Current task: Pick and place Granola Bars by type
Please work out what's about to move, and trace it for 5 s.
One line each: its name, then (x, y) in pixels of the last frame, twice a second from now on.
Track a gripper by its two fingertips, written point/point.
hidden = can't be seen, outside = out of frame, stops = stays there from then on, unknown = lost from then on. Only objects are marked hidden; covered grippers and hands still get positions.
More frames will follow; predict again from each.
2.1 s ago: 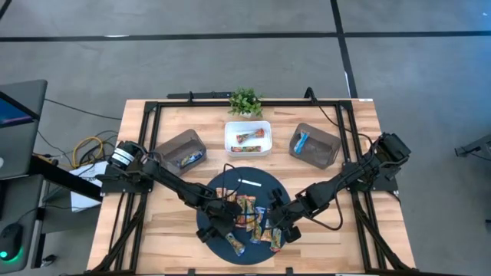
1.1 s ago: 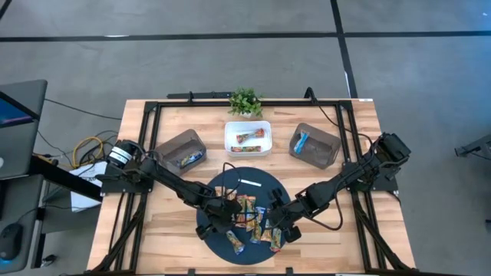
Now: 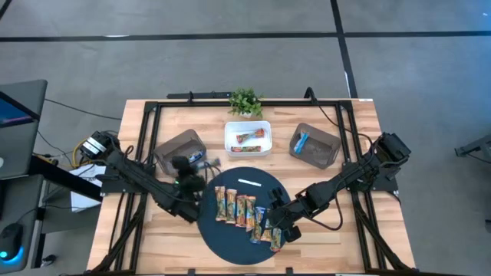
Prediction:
blue granola bar: (206, 166) (180, 148) (180, 149) (175, 153) stops
orange granola bar: (269, 225) (269, 225) (269, 225) (269, 225) (267, 225) (267, 225) (266, 218) (273, 197) (292, 167) (310, 143) hidden
robot's left gripper: (196, 165)/(197, 167) (172, 150)/(174, 152) (170, 146)/(176, 153) stops
robot's right gripper: (271, 223)/(268, 216) (270, 221)/(267, 214) (270, 221)/(267, 214) (269, 223)/(266, 217) (268, 223)/(265, 216) (267, 220)/(267, 219) (266, 212)/(266, 212) (272, 197)/(272, 197) (305, 155)/(305, 155) (318, 141)/(318, 141) (317, 138)/(318, 138)

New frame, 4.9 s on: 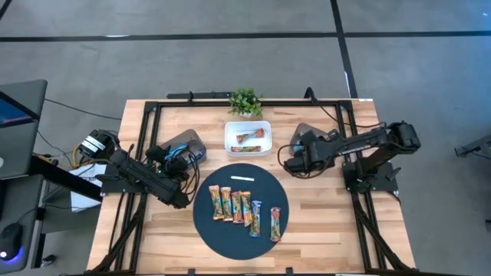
red granola bar: (237, 207) (237, 207) (237, 207) (237, 207) (237, 207) (237, 207) (237, 207) (237, 206) (236, 203) (236, 200) (235, 196)
blue granola bar: (255, 219) (255, 219) (255, 219) (255, 219) (255, 219) (255, 219) (255, 219) (256, 218) (256, 215) (257, 210) (256, 208)
red granola bar: (275, 225) (275, 225) (275, 225) (275, 225) (275, 225) (275, 225) (275, 225) (276, 223) (276, 220) (277, 212) (276, 209)
robot's left gripper: (170, 145)/(178, 153) (170, 145)/(178, 153) (171, 145)/(179, 153) (188, 156)/(193, 165) (221, 182)/(220, 194) (238, 206)/(232, 217) (245, 205)/(238, 216) (242, 202)/(236, 213) (240, 200)/(234, 211) (237, 203)/(235, 207) (238, 202)/(237, 202)
robot's right gripper: (317, 139)/(317, 139) (313, 139)/(319, 136) (281, 174)/(283, 165) (277, 208)/(275, 199) (278, 212)/(277, 204) stops

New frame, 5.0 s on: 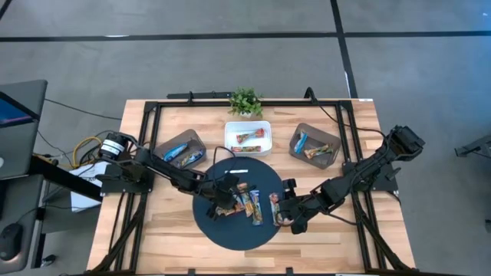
red granola bar: (235, 196) (238, 184) (245, 156) (247, 136) (250, 133) stops
robot's left gripper: (238, 202)/(237, 202) (243, 198)/(243, 198) (247, 155)/(247, 156) (245, 134)/(245, 134) (243, 131)/(246, 139) (238, 159)/(239, 166) (219, 189)/(217, 199) (216, 198)/(213, 207) (217, 197)/(215, 202) (219, 198)/(219, 199) (222, 196)/(222, 196)
robot's right gripper: (277, 211)/(276, 204) (277, 211)/(276, 204) (277, 211)/(276, 204) (278, 211)/(276, 204) (277, 211)/(276, 204) (268, 208)/(266, 200) (258, 209)/(256, 201) (255, 210)/(252, 203) (258, 208)/(256, 201) (263, 197)/(262, 190) (265, 196)/(265, 189)

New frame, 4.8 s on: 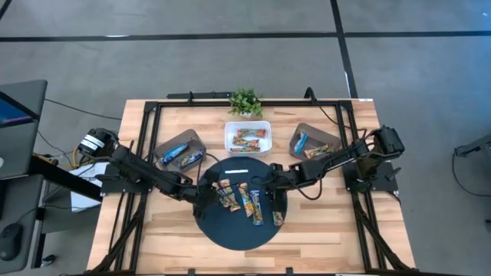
orange granola bar: (246, 200) (246, 200) (245, 200) (245, 199) (249, 197) (252, 194) (254, 195) (255, 195) (255, 195) (256, 194) (265, 187)
orange granola bar: (229, 195) (234, 196) (238, 196) (242, 196) (245, 197) stops
orange granola bar: (219, 192) (224, 192) (228, 192) (232, 192) (235, 192) stops
robot's left gripper: (222, 197)/(222, 197) (227, 196)/(227, 196) (242, 186)/(242, 186) (248, 174)/(247, 181) (226, 185)/(224, 194) (228, 193)/(226, 198) stops
robot's right gripper: (264, 196)/(264, 189) (263, 194)/(263, 187) (263, 194)/(263, 188) (263, 194)/(263, 188) (262, 194)/(261, 188) (257, 198)/(255, 191) (256, 198)/(253, 191) (255, 210)/(251, 201) (256, 210)/(252, 201) (253, 204)/(251, 198) (252, 198)/(252, 198)

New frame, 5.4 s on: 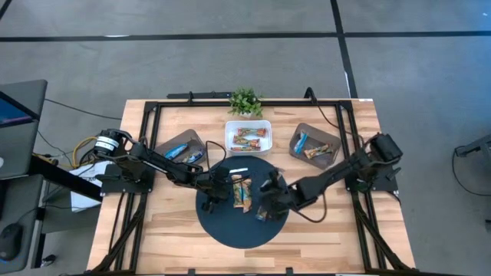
orange granola bar: (272, 180) (304, 156) hidden hidden (319, 143) stops
robot's right gripper: (261, 189)/(261, 189) (292, 159)/(292, 159) (307, 140)/(307, 140) (313, 137)/(316, 136) (297, 145)/(305, 138) (266, 190)/(266, 180) (255, 204)/(252, 195) (254, 214)/(250, 206) (250, 216)/(245, 207) (251, 213)/(247, 206) (250, 209)/(248, 205)

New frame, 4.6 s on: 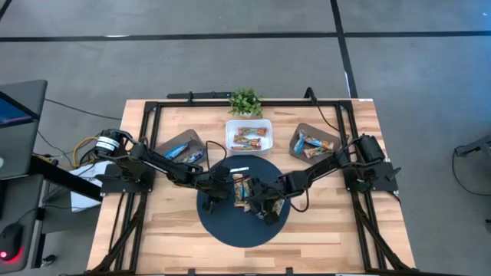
orange granola bar: (247, 195) (247, 197) (248, 199) (248, 196) (248, 194) (250, 193) (252, 192) (260, 184) (267, 177) stops
red granola bar: (278, 204) (278, 204) (278, 204) (278, 204) (279, 202) (279, 198) (280, 194) stops
robot's right gripper: (250, 211)/(247, 205) (250, 210)/(249, 206) (252, 214)/(250, 211) (253, 217)/(249, 209) (251, 210)/(249, 205) (252, 206)/(252, 206) (254, 194)/(254, 194) (263, 186)/(263, 186) (273, 190)/(273, 190) (273, 193)/(273, 186) (269, 192)/(269, 183)

